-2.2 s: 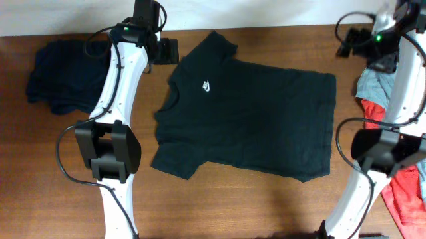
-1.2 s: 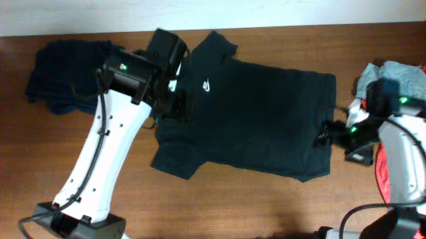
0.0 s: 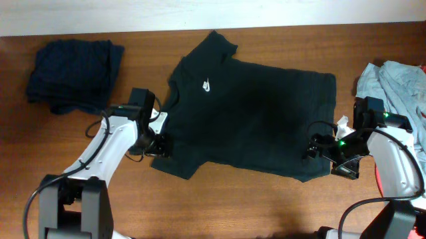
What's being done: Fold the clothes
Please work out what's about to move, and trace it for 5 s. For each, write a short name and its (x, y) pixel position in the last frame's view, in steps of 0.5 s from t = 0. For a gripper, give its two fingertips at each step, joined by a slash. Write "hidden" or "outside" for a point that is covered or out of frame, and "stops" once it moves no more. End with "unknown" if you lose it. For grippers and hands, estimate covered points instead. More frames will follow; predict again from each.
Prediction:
robot's left gripper: (148, 151)/(170, 153) (147, 158)/(168, 160) (151, 163)/(164, 164) (156, 167)/(161, 167) (160, 167)/(160, 167) (160, 160)/(160, 160) stops
robot's right gripper: (303, 157)/(331, 171) (303, 157)/(331, 171) (304, 156)/(331, 171) (304, 156)/(331, 170) (319, 163)/(348, 183) (327, 163)/(340, 178) (320, 172)/(332, 187) (321, 171)/(329, 182) (322, 165)/(330, 174) (319, 168)/(320, 169) (329, 169)/(329, 170)

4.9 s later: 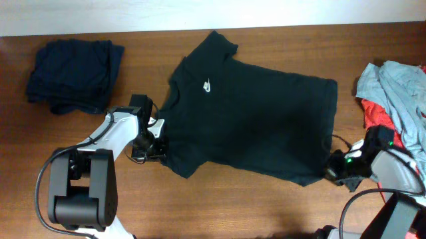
dark green T-shirt: (245, 115) (246, 115) (246, 116) (245, 116) (245, 116) (246, 116) (246, 116) (247, 118) (247, 116) (247, 110) (247, 105)
robot's left gripper: (161, 159)/(161, 159) (162, 159)/(162, 159) (161, 162)/(161, 162) (156, 153)/(156, 153) (155, 153)/(155, 153) (155, 153)/(155, 153) (155, 153)/(155, 153) (155, 153)/(155, 153) (154, 154)/(154, 154) (151, 137)/(151, 137) (151, 123)/(151, 123)
robot's right gripper: (323, 174)/(323, 175) (337, 159)/(338, 160) (318, 166)/(319, 166) (312, 158)/(317, 161) (302, 148)/(311, 155) (319, 159)/(338, 171) (308, 181)/(325, 193) (312, 190)/(312, 190) (316, 183)/(317, 183) (321, 174)/(321, 174) (325, 160)/(325, 160)

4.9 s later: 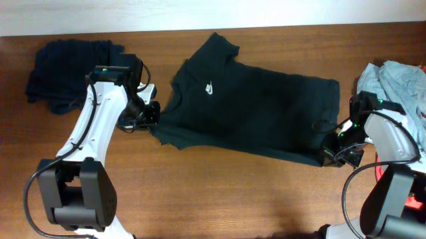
dark green T-shirt: (247, 106) (248, 101) (249, 96) stops
robot's left gripper: (151, 128)/(151, 128) (153, 99)/(153, 99) (160, 80)/(160, 80) (175, 76)/(175, 76) (177, 70)/(177, 70) (181, 75)/(181, 75) (174, 51)/(193, 54) (167, 83)/(167, 83) (170, 100)/(170, 100) (171, 97)/(171, 97) (173, 96)/(173, 96)
robot's right gripper: (324, 164)/(324, 164) (328, 147)/(328, 148) (326, 131)/(327, 132) (322, 129)/(323, 129) (323, 124)/(324, 124) (323, 121)/(324, 121) (317, 113)/(336, 120) (319, 119)/(319, 119) (312, 130)/(312, 130) (310, 137)/(310, 137) (309, 144)/(309, 144)

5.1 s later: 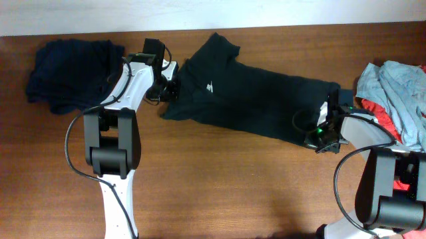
dark green T-shirt: (250, 96) (250, 100) (255, 105) (255, 105) (255, 105) (255, 105) (255, 105) (255, 105) (255, 105) (255, 105) (251, 105)
robot's left gripper: (173, 98)/(173, 98) (165, 119)/(165, 119) (157, 107)/(157, 107) (180, 90)/(180, 90) (196, 106)/(196, 106) (200, 112)/(200, 112) (201, 112)/(201, 112) (207, 94)/(207, 94) (198, 96)/(204, 98) (193, 97)/(205, 102) (193, 86)/(202, 89)
robot's right gripper: (309, 146)/(309, 146) (307, 149)/(312, 150) (313, 155)/(319, 157) (312, 133)/(316, 134) (309, 135)/(309, 135) (309, 135)/(309, 135) (309, 135)/(309, 135) (309, 135)/(309, 135) (309, 135)/(309, 135) (308, 135)/(309, 136) (306, 129)/(308, 129)

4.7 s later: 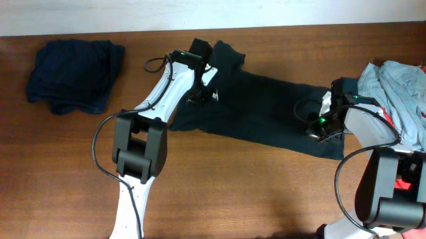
dark green T-shirt: (255, 105) (249, 104) (242, 104) (235, 104) (228, 107) (229, 106) (228, 106) (228, 106) (227, 107) stops
robot's left gripper: (193, 100)/(204, 104) (192, 83)/(197, 84) (186, 89)/(191, 90) (162, 100)/(162, 100) (165, 96)/(165, 96) (179, 86)/(179, 86) (168, 92)/(172, 92) (155, 103)/(167, 102) (154, 111)/(154, 111) (148, 135)/(148, 135) (140, 114)/(142, 114)
robot's right gripper: (308, 135)/(309, 136) (301, 123)/(303, 123) (298, 124)/(301, 124) (298, 124)/(301, 124) (286, 123)/(289, 123) (256, 121)/(256, 121) (259, 120)/(259, 120) (260, 123)/(260, 123) stops

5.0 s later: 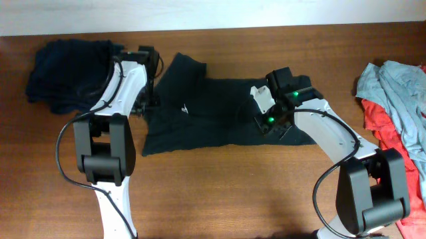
robot's left gripper: (140, 114)/(142, 114) (158, 105)/(158, 105) (151, 107)/(169, 103) (146, 108)/(174, 102) (146, 108)/(174, 102) (146, 108)/(174, 102) (146, 108)/(174, 102) (146, 108)/(174, 102) (146, 107)/(174, 101) (170, 118)/(170, 118) (184, 135)/(184, 135)
robot's right gripper: (261, 126)/(261, 126) (260, 136)/(261, 136) (257, 134)/(257, 134) (259, 131)/(259, 131) (259, 128)/(260, 128) (263, 132)/(263, 132) (260, 131)/(260, 131) (260, 139)/(260, 139) (258, 133)/(259, 133) (255, 113)/(255, 113) (255, 118)/(255, 117)

